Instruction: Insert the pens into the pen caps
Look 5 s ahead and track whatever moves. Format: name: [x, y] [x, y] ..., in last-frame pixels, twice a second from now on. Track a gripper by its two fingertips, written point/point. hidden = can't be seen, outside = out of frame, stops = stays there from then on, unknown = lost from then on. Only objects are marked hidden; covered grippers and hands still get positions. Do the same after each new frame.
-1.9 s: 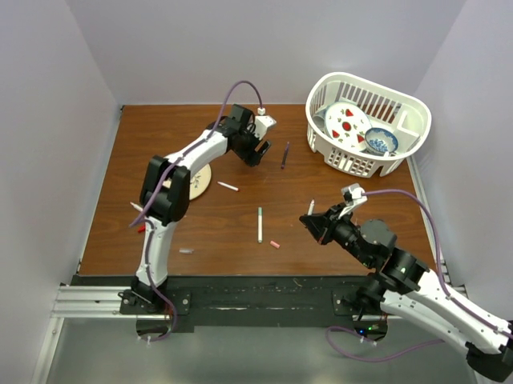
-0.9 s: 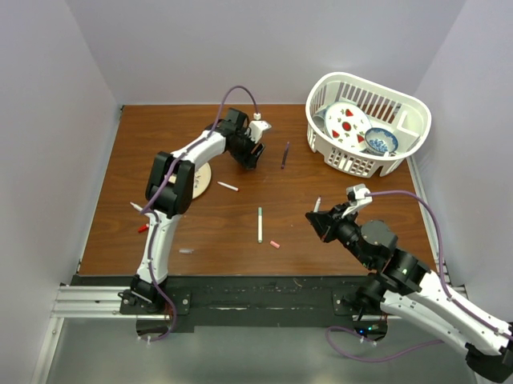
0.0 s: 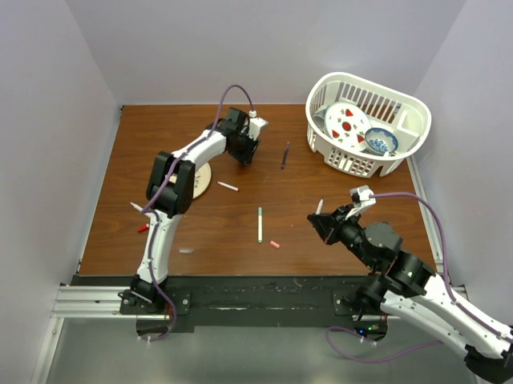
white marker pen: [318, 210] [307, 215] [295, 219] [282, 218] [273, 215] [273, 215] [273, 215] [272, 216] stops
black cap with white end: hidden hidden [271, 166] [275, 178] [274, 185] [276, 187] [278, 189] [277, 192] [275, 195] [273, 197] [271, 198]
robot's left gripper: [244, 159]/[250, 163] [247, 160]/[249, 161] [266, 168]/[267, 168] [276, 187]/[276, 189] [275, 186]/[274, 187] [277, 187]/[277, 188] [278, 189]/[277, 190] [278, 193]/[278, 194] [275, 196]/[275, 197] stops
robot's right gripper: [310, 215]/[310, 215] [310, 216]/[311, 216] [288, 225]/[289, 225] [268, 225]/[269, 225] [264, 222]/[265, 221] [264, 222]/[264, 221] [264, 222]/[264, 222] [264, 224]/[265, 223] stops

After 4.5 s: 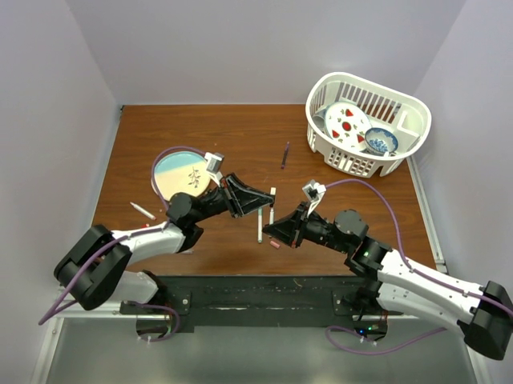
white marker pen: [271, 219] [270, 219] [269, 219] [269, 218] [269, 216] [268, 218] [267, 220] [260, 218] [260, 215] [265, 206] [266, 204]
black cap with white end: [273, 197] [271, 198] [270, 200] [270, 200] [270, 198] [270, 199] [267, 201] [256, 200] [254, 198] [260, 189] [268, 184]
robot's left gripper: [273, 198]/[273, 199] [274, 199]/[274, 200] [271, 201]/[272, 202] [270, 203]/[270, 208] [274, 199]/[274, 209] [276, 195]/[277, 204] [276, 200]/[276, 201] [263, 202]/[263, 203] [261, 199]/[261, 199] [266, 189]/[266, 190] [274, 177]/[275, 178]
robot's right gripper: [264, 227]/[264, 227] [264, 226]/[264, 226] [262, 225]/[263, 224] [261, 226]/[262, 225] [262, 224]/[262, 223] [260, 225]/[261, 225] [261, 225]/[261, 225] [255, 225]/[255, 224] [257, 219]/[258, 219] [261, 213]/[262, 212] [267, 227]/[277, 221]

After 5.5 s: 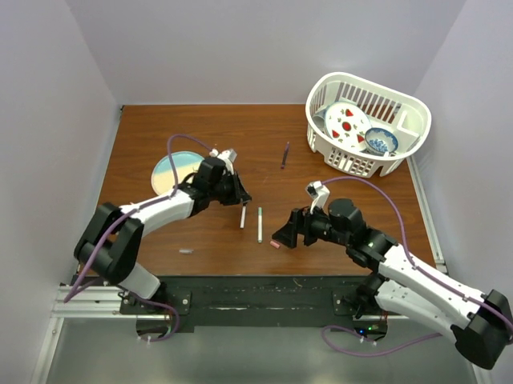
white marker pen: [243, 215] [243, 226] stops
black cap with white end: [244, 200] [244, 211] stops
purple pen: [285, 155] [285, 155] [285, 155] [285, 155] [285, 155] [285, 155] hidden hidden [282, 187] [284, 194] [288, 197]
robot's left gripper: [248, 199]/[249, 198] [246, 211]/[248, 211] [243, 204]/[259, 203] [265, 151]/[280, 154] [275, 162]/[287, 164] [279, 155]/[289, 158] [280, 152]/[286, 154] [282, 155]/[282, 155] [281, 187]/[281, 187] [284, 194]/[284, 194] [289, 197]/[289, 197]
robot's right gripper: [273, 235]/[290, 228] [276, 230]/[294, 222] [275, 228]/[294, 221] [280, 226]/[298, 218] [287, 221]/[306, 211] [289, 220]/[309, 210] [290, 218]/[310, 208] [290, 218]/[310, 209] [282, 226]/[299, 222] [281, 213]/[292, 214] [280, 206]/[284, 207]

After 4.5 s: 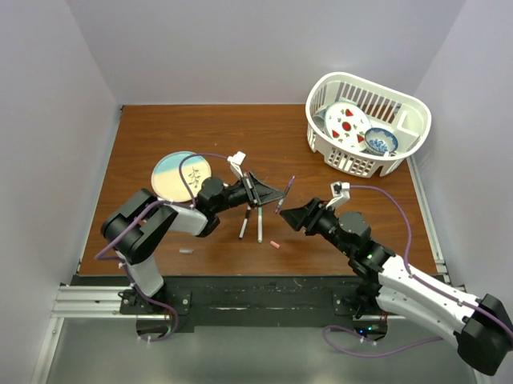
purple pen: [285, 194] [289, 197] [287, 199] [284, 202] [281, 200] [280, 199] [287, 201] [294, 203] [299, 205] [302, 206] [305, 207]
robot's left gripper: [284, 194]/[284, 194] [289, 197]/[289, 197] [291, 195]/[292, 195] [294, 194]/[294, 194] [292, 194]/[292, 194] [287, 191]/[288, 191] [258, 164]/[275, 169] [199, 189]/[216, 185] [192, 238]/[206, 222] [181, 246]/[192, 226] [177, 260]/[189, 241]
robot's right gripper: [281, 212]/[291, 212] [280, 206]/[284, 206] [278, 208]/[278, 208] [275, 213]/[275, 213] [270, 214]/[271, 213] [268, 212]/[268, 211] [277, 213]/[277, 212] [286, 216]/[286, 216] [287, 217]/[288, 217] [291, 218]/[291, 218] [295, 218]/[295, 218]

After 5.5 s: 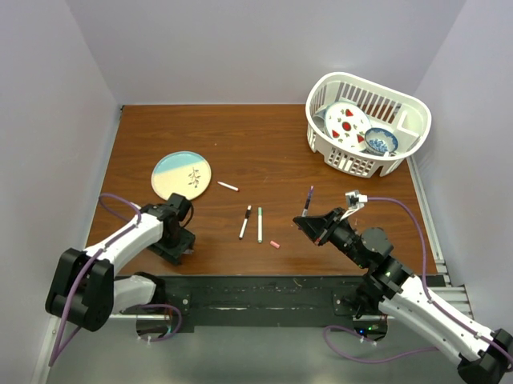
purple pen: [305, 207] [305, 207] [283, 214] [266, 218] [258, 218] [249, 218] [245, 218] [246, 218] [247, 222] stops
translucent purple cap: [186, 251] [182, 252] [199, 212] [213, 190] [224, 190] [235, 190] [241, 190] [242, 192] [241, 202] [244, 200] [246, 200]
robot's left gripper: [180, 263]/[189, 249] [179, 251]/[179, 251] [187, 213]/[187, 213] [227, 190]/[227, 190] [243, 188]/[243, 188] [240, 187]/[240, 187] [239, 189]/[239, 189] [241, 192]/[241, 192] [241, 202]/[241, 202] [243, 205]/[244, 206] [242, 198]/[249, 203]
robot's right gripper: [295, 218]/[295, 218] [294, 218]/[295, 218] [281, 226]/[281, 226] [249, 238]/[250, 238] [237, 238]/[238, 238] [239, 235]/[239, 234] [240, 234]/[240, 234] [241, 234]/[241, 233] [243, 237]/[244, 237] stops

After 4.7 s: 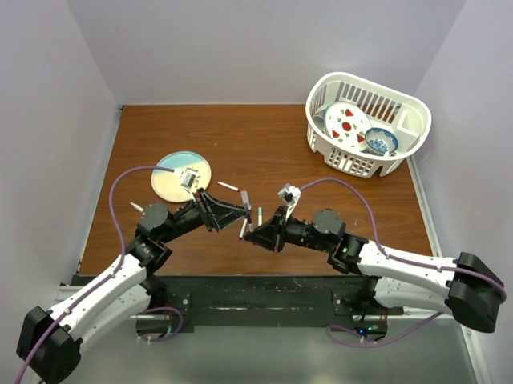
purple pen: [250, 219] [250, 219] [250, 220] [249, 221] [243, 219] [243, 217] [242, 210] [244, 204] [256, 207] [261, 212] [261, 214]
translucent purple cap: [245, 200] [246, 199] [246, 200] [246, 201] [238, 200] [234, 198] [234, 192] [235, 185] [250, 189] [257, 193] [259, 196]
robot's left gripper: [243, 208]/[246, 211] [241, 194]/[250, 200] [245, 191]/[252, 195] [250, 195]/[250, 195] [243, 196]/[243, 197] [237, 192]/[237, 192] [237, 192]/[238, 192] [240, 180]/[240, 180] [253, 187]/[253, 187] [260, 187]/[260, 187] [259, 184]/[260, 184]
robot's right gripper: [245, 236]/[246, 235] [245, 235]/[245, 234] [245, 237]/[245, 236] [244, 237]/[245, 237] [243, 232]/[243, 232] [242, 224]/[243, 223] [243, 224]/[243, 224] [243, 211]/[244, 210] [257, 217]/[258, 216] [261, 221]/[261, 220] [275, 224]/[282, 215]

